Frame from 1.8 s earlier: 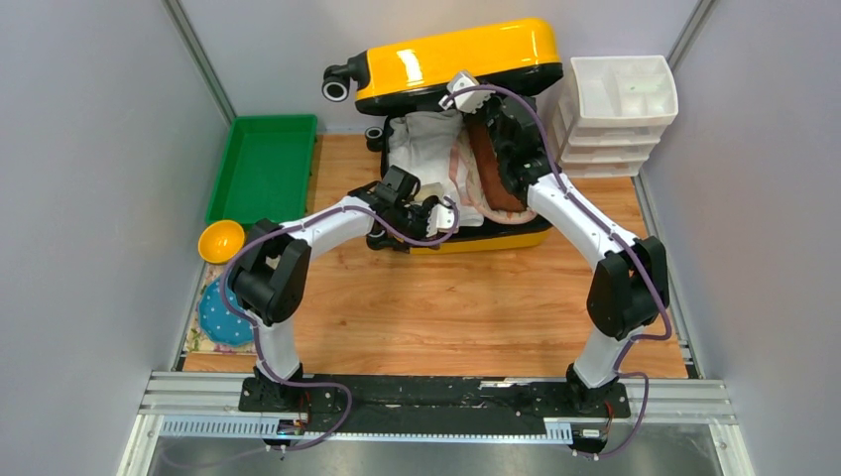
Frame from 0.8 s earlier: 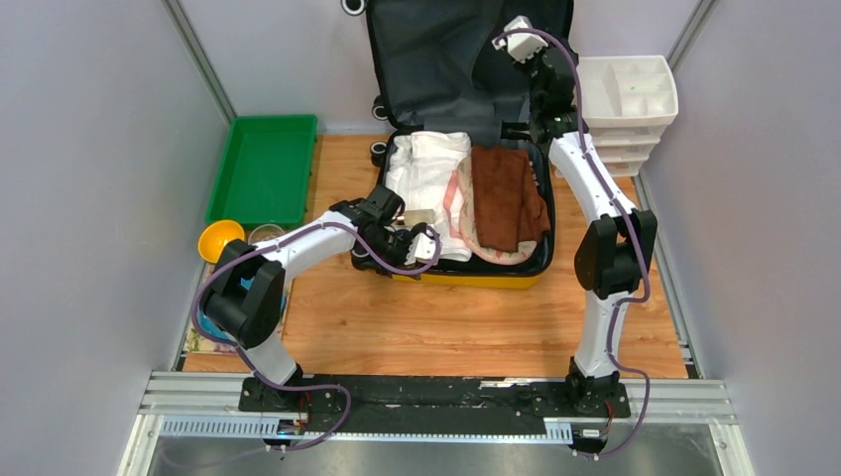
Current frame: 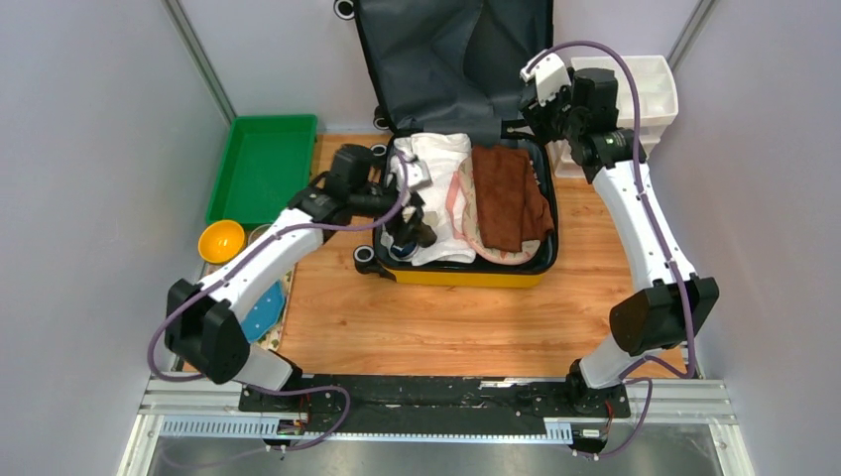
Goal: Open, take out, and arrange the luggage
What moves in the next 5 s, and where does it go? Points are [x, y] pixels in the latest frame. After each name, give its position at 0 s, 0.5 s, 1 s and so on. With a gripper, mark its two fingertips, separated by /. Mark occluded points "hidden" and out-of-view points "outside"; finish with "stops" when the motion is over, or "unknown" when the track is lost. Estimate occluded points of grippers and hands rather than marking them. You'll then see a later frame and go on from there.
robot's left gripper: [426, 208]/[434, 236] [313, 173]/[334, 174] [347, 183]/[367, 183] [369, 190]/[387, 191] [389, 204]/[389, 204] [397, 197]/[398, 197] [326, 170]/[343, 170] [311, 183]/[324, 184] [333, 200]/[347, 200] [292, 187]/[310, 187] [307, 198]/[319, 198]
robot's right gripper: [538, 121]/[563, 102] [535, 177]/[555, 163] [560, 187]/[577, 181] [546, 189]/[558, 187] [550, 193]/[550, 193] [558, 192]/[559, 192] [558, 180]/[575, 177] [569, 147]/[590, 143] [570, 150]/[591, 146] [567, 157]/[589, 153] [552, 184]/[572, 181]

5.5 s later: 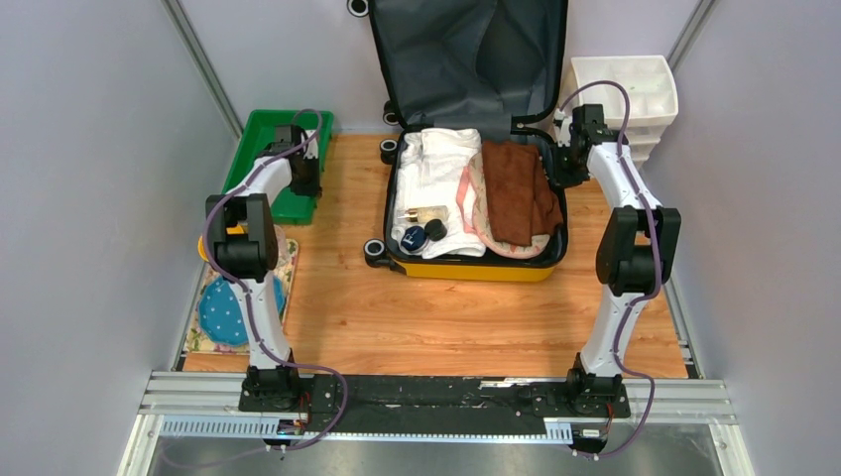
yellow hard-shell suitcase: [472, 142] [463, 142] [454, 141] [446, 141] stops
green plastic tray: [277, 166] [286, 166] [295, 166] [305, 166] [312, 170] stops
brown towel: [519, 192] [511, 192] [503, 191] [496, 191] [494, 191] [494, 191] [494, 191] [494, 191] [494, 191] [480, 185] [470, 184]
pink-edged patterned cloth: [505, 202] [497, 202] [489, 202] [481, 201] [480, 201] [480, 201] [480, 201] [480, 201] [480, 201] [471, 197] [463, 194]
gold-capped bottle: [427, 214] [420, 214] [412, 214] [405, 214] stops
small black jar: [435, 230] [428, 230] [420, 230] [413, 230] stops
robot's left gripper: [321, 195]/[322, 195] [331, 194]/[332, 194] [334, 194]/[335, 193] [351, 193]/[351, 193] [356, 202]/[371, 199] [341, 160]/[362, 163] [347, 161]/[365, 166] [360, 192]/[375, 192] [358, 185]/[374, 188] [381, 175]/[394, 174] [416, 194]/[428, 188]
robot's right gripper: [554, 187]/[554, 187] [550, 185]/[550, 185] [541, 184]/[541, 184] [529, 184]/[529, 184] [513, 184]/[530, 184] [507, 158]/[527, 153] [478, 149]/[494, 145] [450, 170]/[467, 165] [457, 174]/[457, 174] [433, 161]/[433, 161] [417, 164]/[432, 164]

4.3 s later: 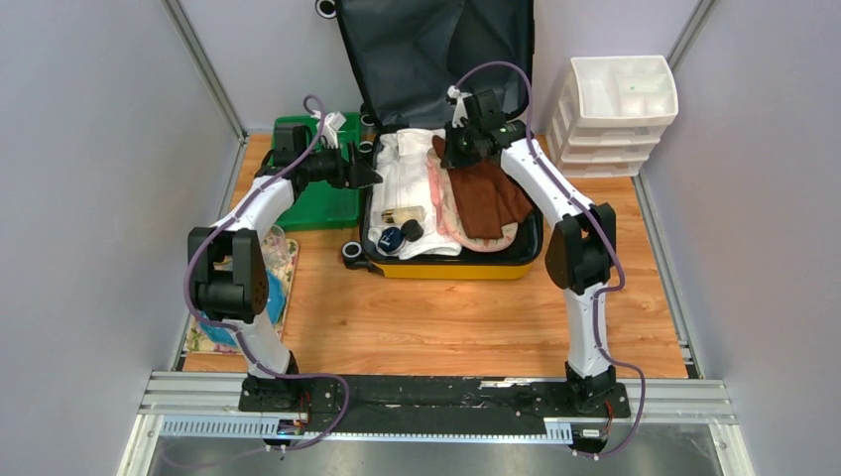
brown towel: [484, 185] [474, 184] [464, 183] [465, 183] [468, 180] [466, 171] [421, 155] [361, 140] [331, 145] [328, 161] [325, 167]
pink-edged patterned cloth: [473, 199] [466, 195] [459, 192] [459, 192] [461, 191] [459, 183] [412, 170] [354, 155] [325, 158] [322, 171] [320, 176]
robot's left gripper: [368, 178]/[383, 179] [409, 192]/[422, 187] [422, 190]/[434, 184] [424, 191]/[436, 184] [438, 180]/[448, 174] [438, 174]/[438, 174] [397, 153]/[397, 153] [329, 138]/[329, 138] [314, 161]/[314, 161] [306, 164]/[310, 162] [288, 152]/[306, 149]
robot's right gripper: [442, 166]/[442, 166] [414, 167]/[427, 166] [471, 144]/[489, 144] [470, 164]/[482, 164] [462, 179]/[467, 179] [460, 167]/[479, 166] [483, 145]/[505, 146] [481, 146]/[504, 147] [480, 149]/[502, 150] [480, 150]/[502, 151] [476, 158]/[497, 157]

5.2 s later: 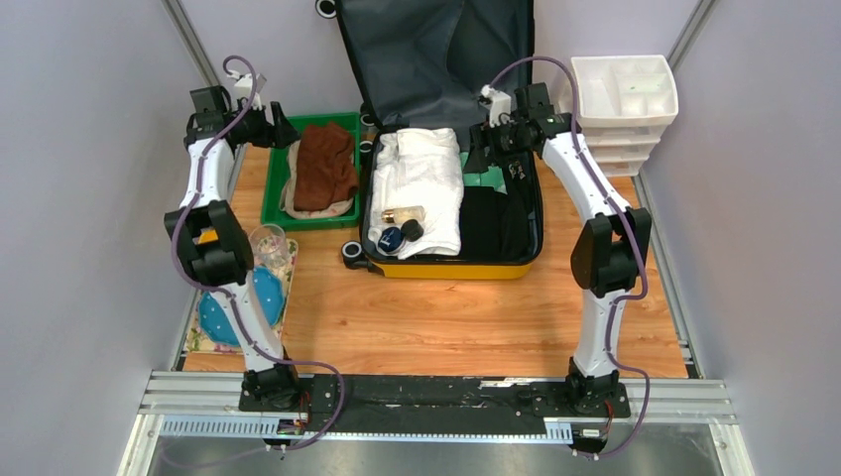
gold-capped bottle: [403, 214] [403, 214] [403, 214] hidden hidden hidden [444, 105] [632, 23] [664, 26] [658, 32] [647, 37]
robot's left gripper: [283, 133]/[303, 136] [319, 174]/[335, 185] [330, 182]/[344, 192] [308, 186]/[323, 187] [309, 187]/[324, 186] [311, 184]/[325, 181] [318, 172]/[332, 171] [320, 166]/[332, 165] [322, 174]/[334, 172] [323, 183]/[336, 180] [325, 190]/[337, 186]
robot's right gripper: [464, 171]/[483, 165] [451, 188]/[466, 171] [419, 198]/[425, 178] [398, 220]/[398, 203] [404, 221]/[404, 202] [406, 215]/[406, 203] [439, 129]/[448, 121] [621, 28]/[636, 30] [654, 39]/[667, 44] [644, 48]/[655, 53] [636, 49]/[648, 54]

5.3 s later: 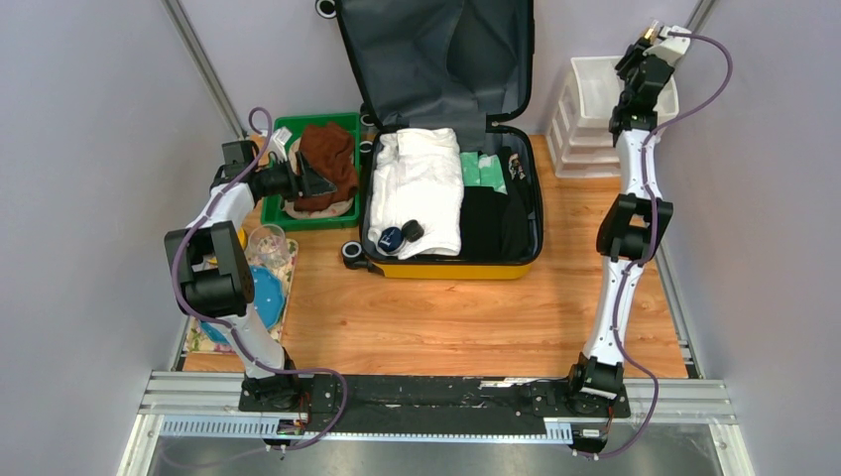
gold-capped bottle: [647, 36] [639, 40] [633, 43] hidden hidden [628, 60] stops
small black jar: [411, 230] [411, 230] [411, 230] [411, 230] [411, 230] [411, 230] [411, 230] [411, 230] [411, 230] [410, 222] [485, 112]
robot's left gripper: [324, 192]/[337, 188] [323, 192]/[336, 189] [321, 188]/[335, 185] [322, 186]/[336, 184] [359, 177]/[370, 189] [355, 194]/[367, 202] [324, 196]/[340, 200] stops
robot's right gripper: [633, 48]/[645, 53] [627, 49]/[639, 53] [621, 51]/[640, 57] [612, 45]/[647, 53] [599, 16]/outside [467, 180]/[482, 152] [412, 234]/[416, 207] [416, 244]/[424, 221] [412, 241]/[420, 222] [410, 234]/[415, 222] [472, 114]/[485, 105]

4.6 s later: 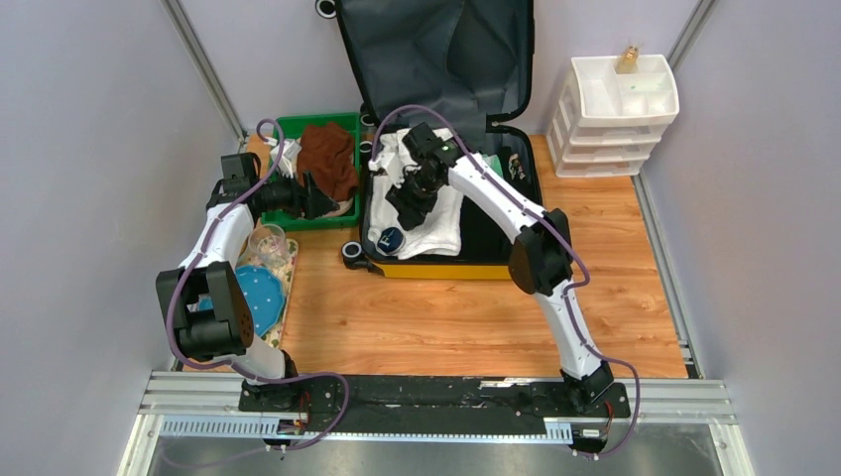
small black jar: [410, 220] [491, 103] hidden hidden hidden hidden hidden hidden [595, 97] [595, 97] [594, 88]
robot's right gripper: [409, 226]/[415, 215] [528, 73]/[544, 66] [602, 53]/[620, 51] [592, 71]/[609, 70] [590, 74]/[607, 73] [590, 76]/[607, 74] [589, 73]/[611, 71] [594, 70]/[613, 69] [616, 75]/[617, 75] [601, 107]/[601, 107] [597, 101]/[598, 101]

